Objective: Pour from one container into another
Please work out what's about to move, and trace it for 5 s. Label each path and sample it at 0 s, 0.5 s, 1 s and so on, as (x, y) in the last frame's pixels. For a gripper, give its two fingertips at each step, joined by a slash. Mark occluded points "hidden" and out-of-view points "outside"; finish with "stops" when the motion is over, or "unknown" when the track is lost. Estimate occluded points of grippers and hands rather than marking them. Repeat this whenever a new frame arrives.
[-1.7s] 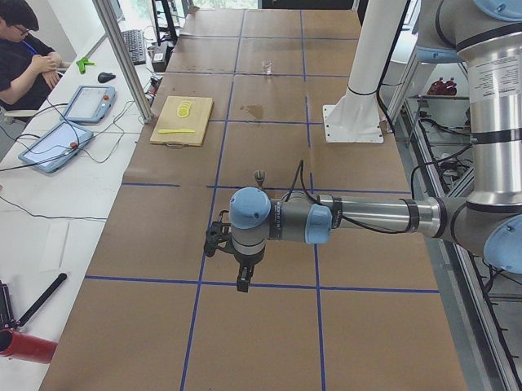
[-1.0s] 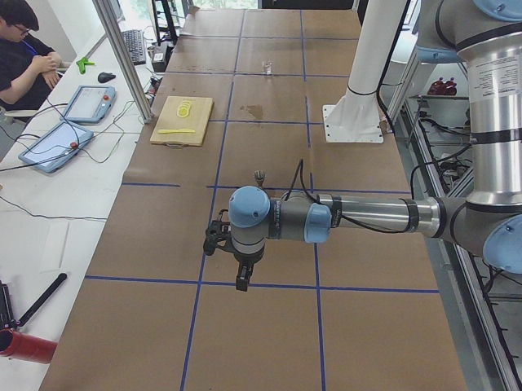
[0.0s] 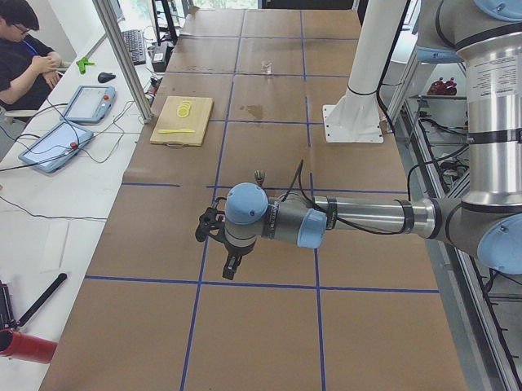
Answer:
robot's left gripper: (231, 272)/(242, 245) (227, 248)/(241, 222) (220, 227)/(234, 202) (219, 200)/(232, 178) (221, 178)/(234, 158) (227, 174)/(239, 155) (237, 174)/(247, 157) (246, 180)/(255, 164) (252, 183)/(260, 166) (254, 189)/(261, 173) (255, 192)/(261, 177)

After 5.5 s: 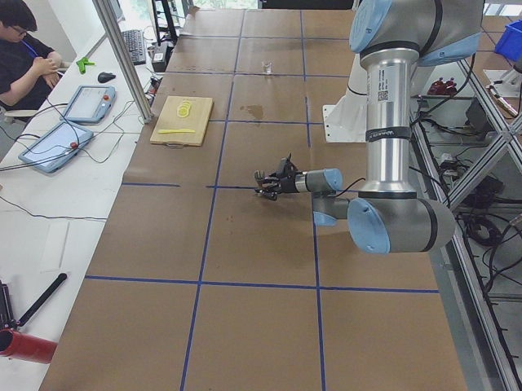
steel jigger: (259, 182) (259, 182) (259, 182) (258, 181) (261, 169) (265, 153) (265, 133) (263, 109) (260, 85) stops
robot's left gripper: (256, 191)/(259, 182) (256, 189)/(258, 183) (256, 188)/(258, 183) (256, 186)/(257, 182) (256, 176)/(258, 172) (262, 158)/(266, 155) (262, 140)/(267, 139) (255, 116)/(259, 116) (252, 105)/(256, 105) stops
robot's right gripper: (266, 10)/(263, 5) (266, 10)/(263, 5) (266, 10)/(263, 5) (266, 10)/(263, 5) (266, 10)/(263, 5) (265, 10)/(262, 4) (265, 10)/(262, 4) (263, 9)/(260, 4) (260, 10)/(259, 4) (262, 19)/(261, 14) (264, 38)/(264, 32)

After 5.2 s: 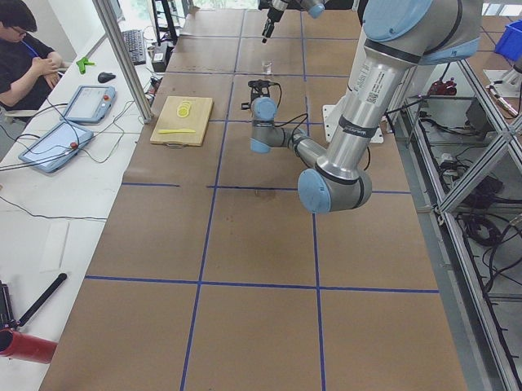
robot's right gripper: (265, 45)/(265, 38) (269, 53)/(267, 45) (272, 58)/(270, 50) (271, 64)/(269, 55) (270, 69)/(269, 60) (269, 72)/(269, 62) (269, 74)/(268, 65) stops

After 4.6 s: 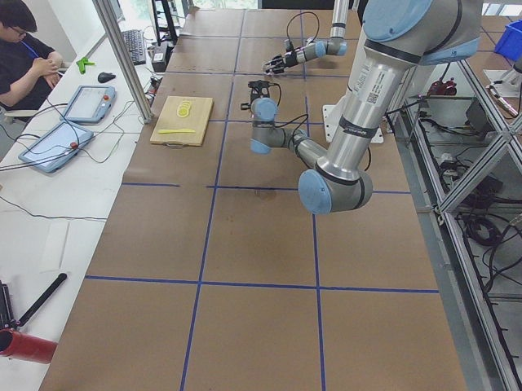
small clear glass beaker: (267, 68) (264, 66) (262, 63) (260, 64) (257, 65) (254, 66) stops
robot's right gripper: (267, 73)/(266, 68) (266, 72)/(265, 67) (263, 68)/(262, 63) (257, 70)/(256, 64) (257, 70)/(254, 64) (255, 71)/(253, 64) (253, 72)/(251, 64) (254, 74)/(251, 65) stops

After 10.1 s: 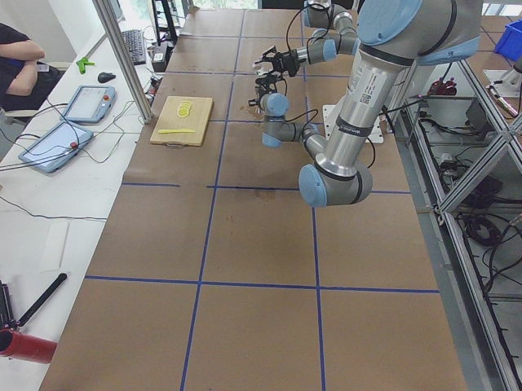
robot's right gripper: (260, 75)/(257, 65) (260, 75)/(257, 65) (261, 71)/(258, 60) (262, 70)/(258, 60) (258, 66)/(255, 58) (255, 64)/(254, 57) (257, 64)/(256, 58) (258, 66)/(257, 61) (257, 69)/(256, 64) stops

